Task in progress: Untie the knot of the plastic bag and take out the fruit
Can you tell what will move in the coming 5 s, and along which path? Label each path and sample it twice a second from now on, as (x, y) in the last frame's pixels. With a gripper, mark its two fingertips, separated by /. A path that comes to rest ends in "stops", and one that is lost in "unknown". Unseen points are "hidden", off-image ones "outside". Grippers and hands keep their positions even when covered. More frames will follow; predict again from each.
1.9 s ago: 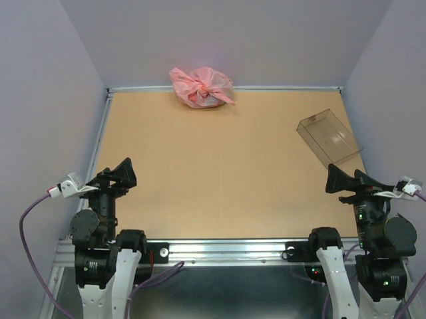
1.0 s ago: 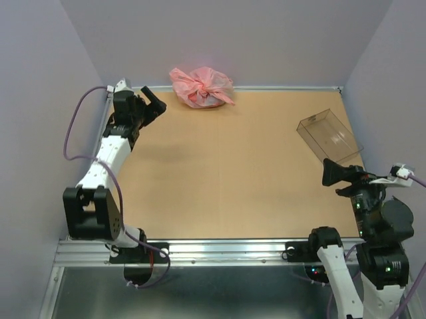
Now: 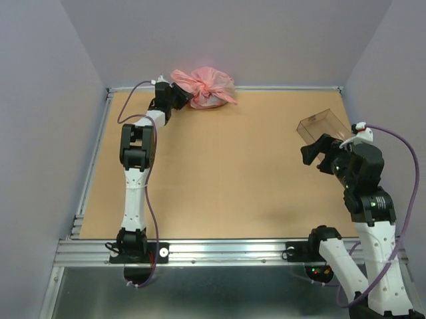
pink plastic bag: (206, 89) (208, 103) (236, 161) (229, 165) (228, 165) (225, 164) (217, 155) (217, 159) (220, 160) stops
robot's left gripper: (189, 99)/(193, 96) (196, 115)/(196, 115) (221, 169)/(221, 169) (207, 167)/(207, 167) (208, 165)/(208, 165) (206, 167)/(206, 167) (170, 160)/(170, 160) (165, 146)/(183, 141) (185, 159)/(207, 161) (177, 156)/(199, 157) (182, 148)/(198, 145)
robot's right gripper: (300, 147)/(322, 153) (289, 144)/(309, 148) (277, 150)/(297, 150) (242, 171)/(256, 164) (231, 174)/(244, 165) (228, 163)/(234, 159) (259, 139)/(259, 139) (252, 153)/(252, 153) (252, 153)/(252, 153) (252, 153)/(252, 153) (254, 160)/(254, 160)

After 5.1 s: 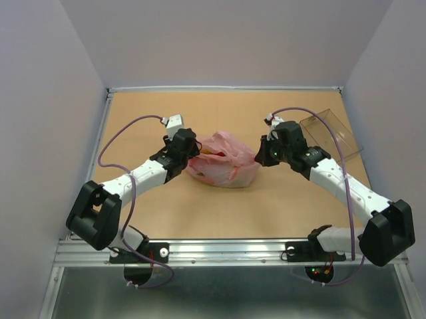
pink plastic bag: (222, 160) (218, 155) (223, 156) (223, 158) (217, 167) (216, 171) (217, 175) (215, 174) (218, 175) (218, 177) (217, 179)
red pomegranate: hidden hidden hidden hidden (200, 166) (199, 170) (198, 175) (198, 175) (201, 173) (201, 175) (202, 177)
robot's left gripper: (181, 148)/(193, 145) (165, 137)/(165, 137) (178, 137)/(178, 137) (175, 137)/(175, 137) (183, 155)/(183, 155) (173, 154)/(173, 154) (173, 162)/(173, 162) (169, 164)/(169, 164) (172, 156)/(172, 156) (172, 158)/(172, 158) (171, 170)/(171, 170)
robot's right gripper: (255, 159)/(255, 159) (261, 154)/(266, 153) (215, 131)/(227, 120) (212, 162)/(213, 160) (220, 189)/(220, 189) (211, 186)/(225, 177) (199, 167)/(212, 160) (254, 187)/(254, 187) (232, 167)/(247, 163) (206, 182)/(211, 179) (226, 186)/(248, 178)

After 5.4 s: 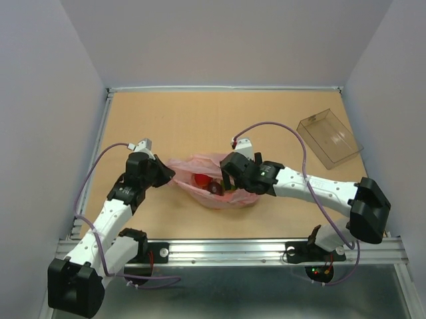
dark purple fruit: (215, 188) hidden hidden hidden hidden hidden hidden hidden (313, 132) (314, 133) hidden
robot's left gripper: (174, 172)/(174, 172) (177, 169)/(177, 169) (181, 169)/(181, 169) (181, 171)/(181, 171) (183, 172)/(183, 172) (182, 172)/(182, 172) (182, 157)/(182, 157) (185, 156)/(185, 156) (184, 164)/(184, 164) stops
robot's right gripper: (229, 179)/(252, 174) (201, 196)/(207, 191) (195, 218)/(203, 209) (200, 187)/(208, 182) (208, 199)/(223, 190) (210, 198)/(222, 191) (229, 137)/(243, 135) (318, 117)/(331, 124) (308, 126)/(324, 134) (292, 109)/(312, 116) (208, 157)/(227, 153)

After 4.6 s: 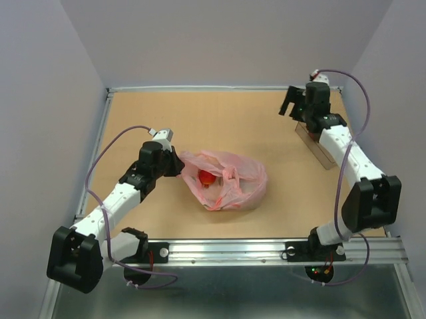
red pomegranate: (207, 177) (207, 178) (208, 178) (208, 179) (209, 176) (222, 141) (294, 122) (325, 122) stops
robot's right gripper: (281, 108)/(301, 113) (202, 165)/(220, 161) (200, 180)/(214, 180) (203, 177)/(222, 178) (201, 175)/(216, 174) (209, 147)/(225, 143) (303, 110)/(318, 117) (325, 116)/(336, 126) (319, 112)/(335, 126) (231, 138)/(248, 135) (225, 165)/(242, 160)

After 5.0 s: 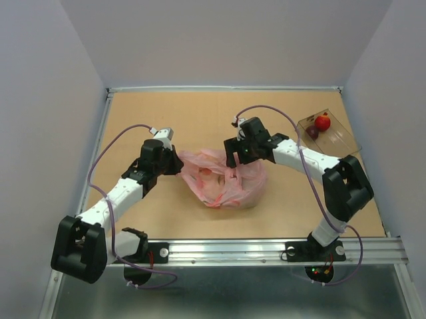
pink plastic bag: (224, 178) (224, 179) (212, 179) (213, 177) (217, 171) (220, 165) (222, 162) (222, 161) (228, 164) (228, 167) (228, 168)
green-orange mango: hidden hidden hidden hidden hidden (216, 184) (216, 184) (217, 182) (226, 181) (226, 184) (226, 185)
smooth red fruit: hidden hidden (205, 174) (202, 174) (204, 171) (205, 171) (205, 171) (205, 170) (212, 169) stops
robot's left gripper: (183, 164)/(183, 164) (187, 165)/(187, 165) (182, 155)/(182, 155) (181, 160)/(181, 160) (180, 160)/(180, 160) (184, 162)/(184, 162) (183, 162)/(183, 162) (180, 163)/(180, 163) (183, 165)/(183, 165) stops
robot's right gripper: (226, 165)/(242, 160) (229, 162)/(229, 162) (218, 156)/(218, 156) (214, 146)/(214, 146) (230, 134)/(236, 132) (196, 153)/(215, 140) (211, 177)/(231, 166) (226, 170)/(227, 170) (259, 180)/(259, 180) (244, 178)/(266, 183) (225, 159)/(244, 155)

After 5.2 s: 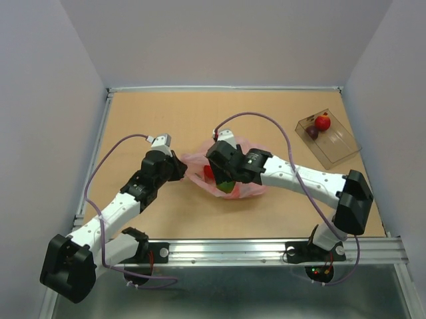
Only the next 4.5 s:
pink plastic bag: (228, 168) (231, 177) (232, 177) (232, 177) (230, 176) (226, 174) (221, 172) stops
green-orange mango: (226, 185) (226, 189) (227, 189) (228, 188) (226, 183) (245, 157) (295, 131) (331, 135) stops
smooth red fruit: (212, 171) (214, 174) (214, 173) (214, 173) (214, 171) (211, 170) (204, 168) stops
light green fruit: hidden hidden (241, 189) (240, 189) (239, 187) (235, 186) (230, 184) stops
robot's left gripper: (186, 166)/(186, 166) (187, 168)/(187, 168) (187, 164)/(187, 164) (187, 164)/(187, 164) (187, 164)/(187, 164) (178, 155)/(178, 155) (174, 151)/(174, 151) (176, 151)/(176, 151) stops
robot's right gripper: (219, 175)/(235, 169) (232, 204)/(253, 197) (213, 181)/(231, 174) (215, 183)/(232, 179) (216, 184)/(232, 181) (216, 155)/(234, 151) (303, 112)/(320, 119) (332, 130)/(344, 139) (331, 119)/(347, 133) (239, 128)/(260, 127)

